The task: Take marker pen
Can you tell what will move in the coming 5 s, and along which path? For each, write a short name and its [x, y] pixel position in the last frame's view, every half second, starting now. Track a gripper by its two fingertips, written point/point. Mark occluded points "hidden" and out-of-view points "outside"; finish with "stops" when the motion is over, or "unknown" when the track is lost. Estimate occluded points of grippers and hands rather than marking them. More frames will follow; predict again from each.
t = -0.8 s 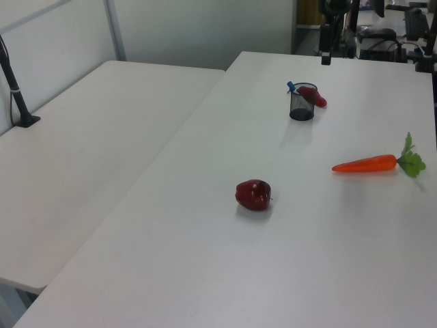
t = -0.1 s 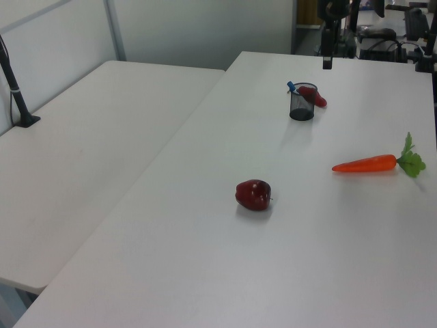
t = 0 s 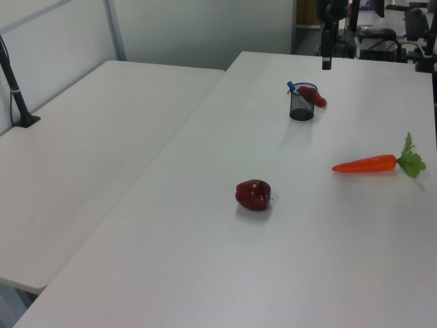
blue and white marker pen: [300, 98] [300, 98] [300, 98] [300, 98] [300, 98] [300, 93] [300, 75] [300, 56] [294, 61] [295, 95] [299, 131]
gripper: [330, 55]/[326, 69] [313, 57]/[311, 71] [299, 71]/[296, 84] [292, 78]/[290, 86] [291, 82]/[290, 85] [290, 79]/[289, 82] [291, 59]/[290, 62] [294, 29]/[293, 31] [287, 34]/[285, 37] [282, 70]/[280, 72] [284, 113]/[282, 116]

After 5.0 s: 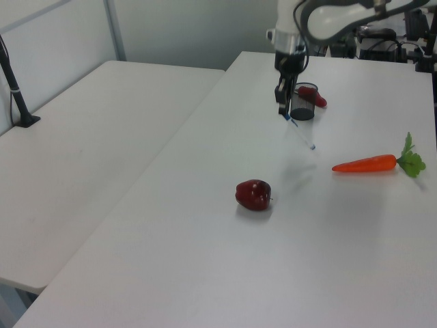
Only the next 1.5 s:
blue and white marker pen: [299, 131] [302, 148] [303, 160] [302, 163]
gripper: [284, 111]/[283, 113] [283, 136]/[282, 138] [285, 138]/[281, 145] [287, 120]/[280, 136]

